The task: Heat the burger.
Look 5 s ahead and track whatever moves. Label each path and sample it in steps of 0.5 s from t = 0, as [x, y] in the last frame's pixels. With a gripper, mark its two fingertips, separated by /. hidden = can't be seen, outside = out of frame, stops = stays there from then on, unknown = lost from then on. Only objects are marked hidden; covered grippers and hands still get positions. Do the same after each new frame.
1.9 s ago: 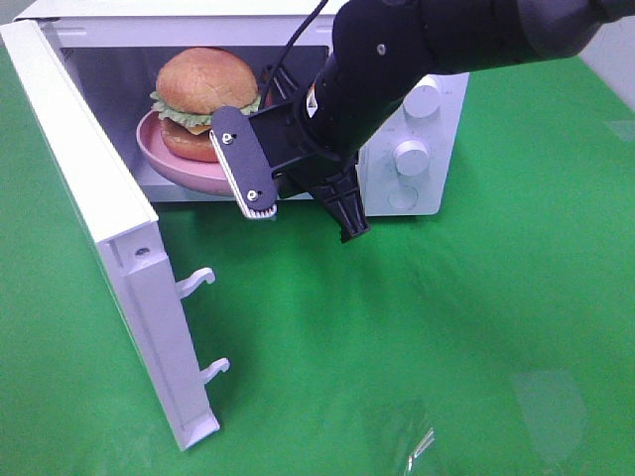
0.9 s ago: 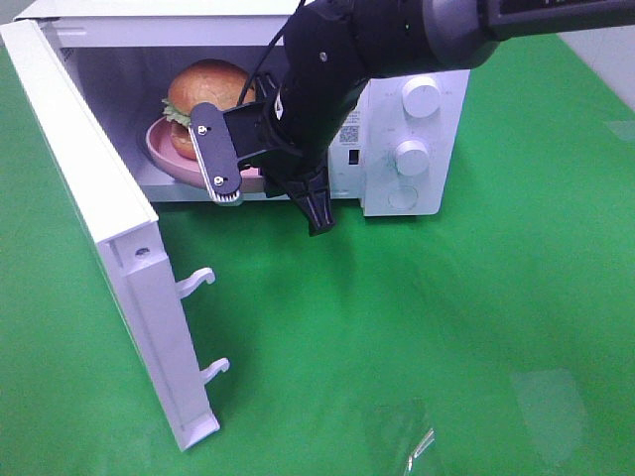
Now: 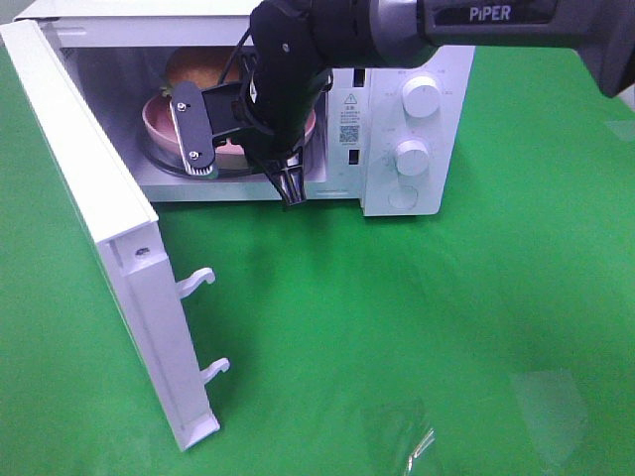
burger with lettuce: [207, 90] [207, 101] stops
right gripper: [250, 143]/[254, 165] [248, 152]/[252, 172] [245, 150]/[250, 176] [242, 141]/[247, 176] [242, 133]/[248, 178] [258, 130]/[263, 188] [273, 127]/[279, 198] [297, 124]/[301, 196] [355, 137]/[353, 194] [435, 155]/[420, 217] [568, 213]/[520, 290]

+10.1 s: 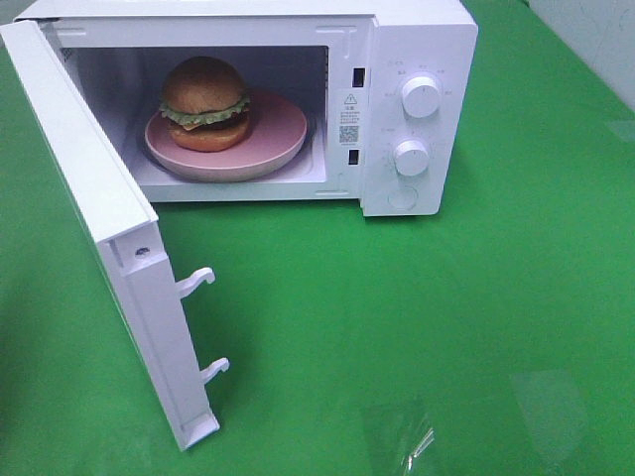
white microwave door: [105, 220] [105, 220] [105, 220] [105, 220] [115, 216] [148, 191] [181, 167] [203, 136] [206, 126] stops
left gripper: outside outside outside [22, 149]/[26, 159] [52, 147]/[56, 157] [95, 145]/[100, 154] [139, 143]/[145, 151] [185, 123]/[192, 131] [226, 101]/[234, 107] [262, 70]/[270, 76] [292, 52]/[300, 57]

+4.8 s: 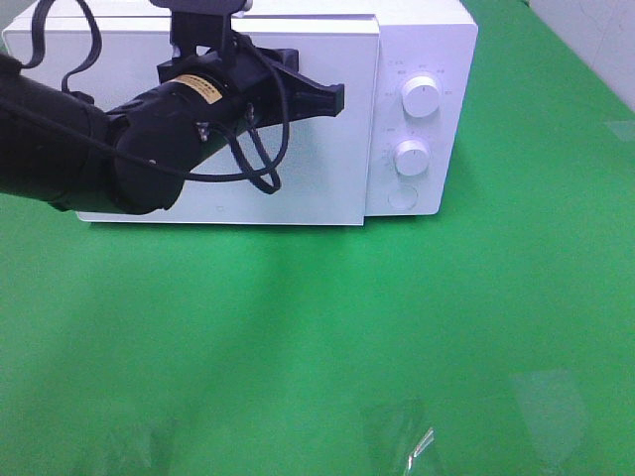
left gripper: [288, 56]/[296, 60] [299, 47]/[308, 51] [332, 96]/[342, 101] [365, 145]/[377, 152] [331, 211]/[343, 222] [259, 251]/[272, 263] [81, 197]/[94, 205] outside outside outside outside

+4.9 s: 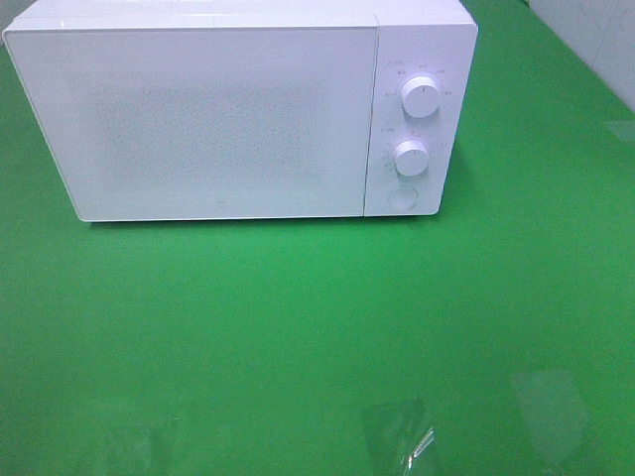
right gripper: outside outside outside outside outside outside outside outside [454, 152]/[536, 161] [414, 180]/[498, 187] [391, 174]/[475, 180]

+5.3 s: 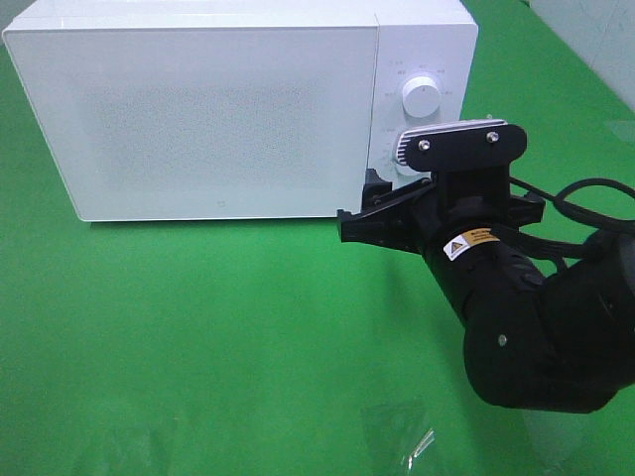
right gripper: [371, 178]/[456, 181] [381, 156]/[456, 159] [371, 151]/[447, 154] [375, 146]/[449, 150] [374, 154]/[448, 157] [383, 157]/[439, 159] [393, 153]/[428, 162] [402, 145]/[419, 170] [413, 141]/[408, 174] [412, 142]/[405, 179] [403, 142]/[404, 193]

